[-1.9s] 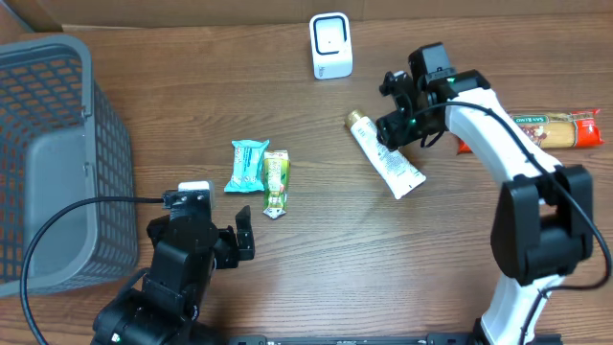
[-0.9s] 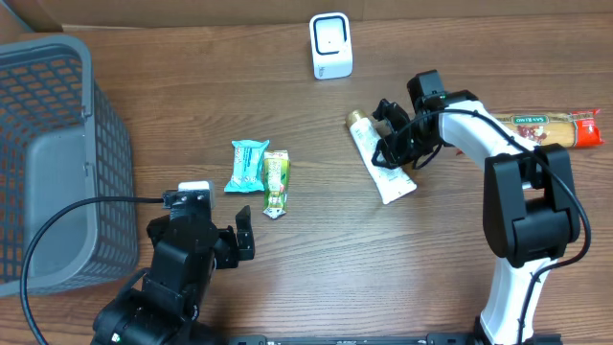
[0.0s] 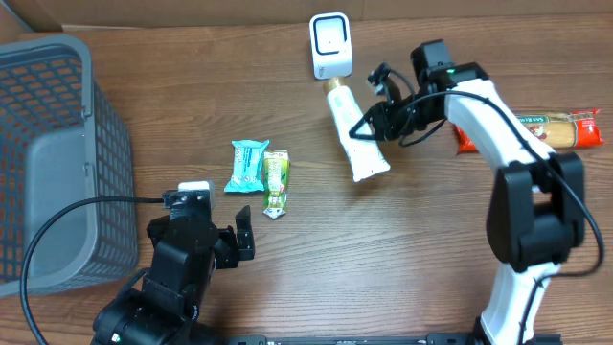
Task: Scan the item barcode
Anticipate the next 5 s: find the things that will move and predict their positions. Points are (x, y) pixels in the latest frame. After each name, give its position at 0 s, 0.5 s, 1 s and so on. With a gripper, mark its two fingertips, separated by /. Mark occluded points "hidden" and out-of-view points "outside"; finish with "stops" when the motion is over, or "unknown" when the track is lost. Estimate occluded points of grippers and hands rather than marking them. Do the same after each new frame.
white tube with gold cap: (355, 131) (360, 114) (360, 68) (357, 20) (358, 28) (355, 34) (356, 37) (357, 38) (358, 34) (361, 37) (416, 67)
robot's right gripper: (353, 137)/(354, 136) (359, 119)/(360, 119) (360, 98)/(361, 97) (371, 27)/(372, 26) (361, 36)/(361, 34) (362, 38)/(363, 37) (361, 44)/(362, 43) (367, 42)/(367, 41) (366, 33)/(366, 32) (367, 41)/(368, 40) (391, 51)/(392, 50)

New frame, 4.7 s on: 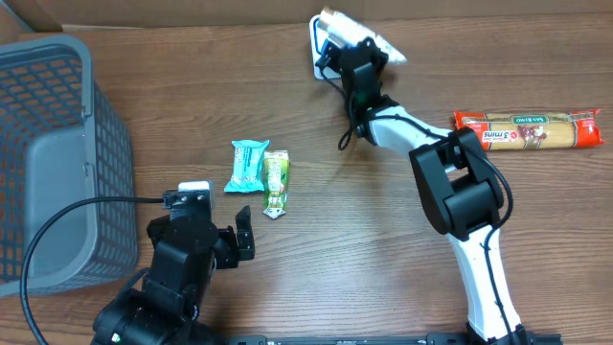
white tube with gold cap: (362, 39) (452, 85) (527, 142) (534, 168) (525, 178) stops
green snack pouch: (276, 183) (276, 183) (276, 183) (276, 183) (276, 183) (276, 183) (276, 183) (276, 183) (295, 169) (317, 157) (329, 159)
robot's right gripper: (371, 43)/(372, 42) (426, 63)/(428, 62) (531, 160)/(532, 161) (516, 157)/(523, 181) (477, 120)/(512, 153) (317, 147)/(359, 153) (273, 186)/(311, 185) (267, 204)/(295, 200) (289, 198)/(296, 196) (334, 163)/(337, 161) (329, 193)/(343, 175)

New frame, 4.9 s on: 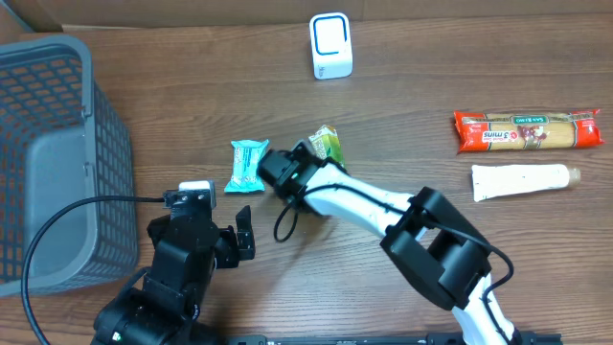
green snack pouch: (330, 159) (322, 161) (323, 145) (324, 141) (326, 147) (317, 171) (307, 192) (309, 188) (311, 184) stops
robot's right gripper: (336, 186)/(347, 172) (311, 210)/(332, 179) (320, 155)/(356, 142) (308, 143)/(341, 128) (320, 149)/(333, 141) (300, 208)/(316, 183) (313, 187)/(338, 173) (298, 235)/(319, 221) (306, 242)/(327, 225) (333, 180)/(357, 168) (310, 163)/(332, 158)

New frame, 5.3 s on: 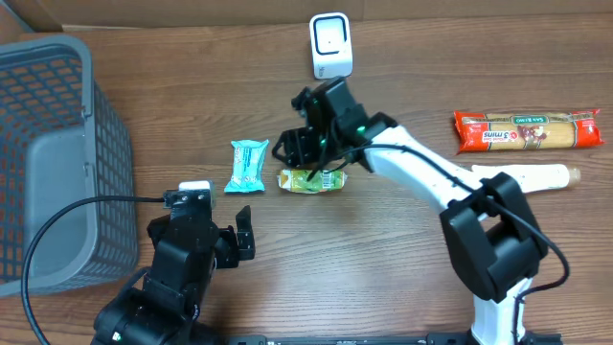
green snack pouch: (312, 180) (327, 186) (342, 192) (342, 192) (341, 192) (350, 186) (363, 184) (348, 199) (336, 203) (342, 201) (336, 201)
robot's right gripper: (276, 158)/(299, 152) (282, 201)/(305, 199) (338, 166)/(364, 163) (357, 177)/(381, 179) (334, 207)/(354, 209) (354, 207)/(355, 208) (376, 194)/(381, 192) (347, 221)/(370, 206) (331, 200)/(373, 184) (331, 211)/(374, 205) (338, 219)/(350, 218)

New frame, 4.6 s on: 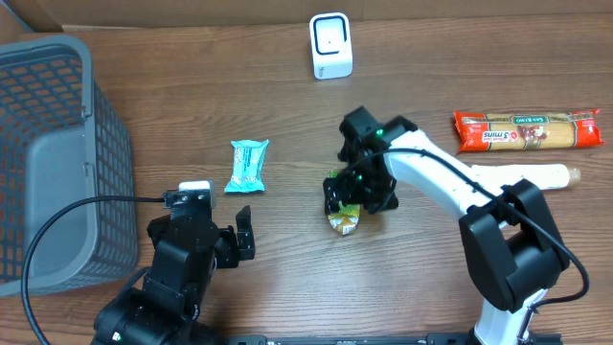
green snack pouch: (343, 201) (335, 201) (329, 199) (350, 190) (342, 195) (343, 195) (347, 196) (350, 197) (341, 168) (330, 125) (344, 104)
robot's right gripper: (331, 219)/(371, 214) (342, 219)/(346, 218) (345, 212)/(345, 212) (360, 196)/(360, 195) (339, 208)/(380, 187) (334, 226)/(370, 203) (345, 219)/(369, 205) (360, 216)/(367, 213) (364, 213)/(366, 212) (331, 138)/(333, 138) (349, 110)/(350, 110)

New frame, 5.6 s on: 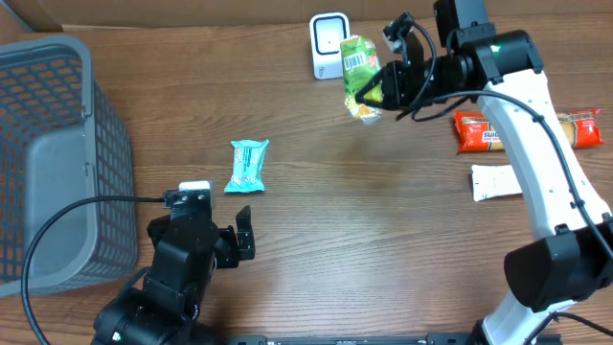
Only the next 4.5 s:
green snack pouch: (361, 79) (368, 21) hidden (346, 8) (346, 12) (348, 18) (372, 34) (424, 53) (514, 88) (527, 136)
robot's right gripper: (361, 100)/(363, 100) (375, 23)/(378, 22) (366, 27)/(367, 25) (364, 25)/(364, 23) (362, 22)/(363, 20) (363, 21)/(364, 19) (372, 21)/(373, 19) (416, 82)/(419, 82) (515, 96)/(517, 98) (517, 136)/(527, 154)

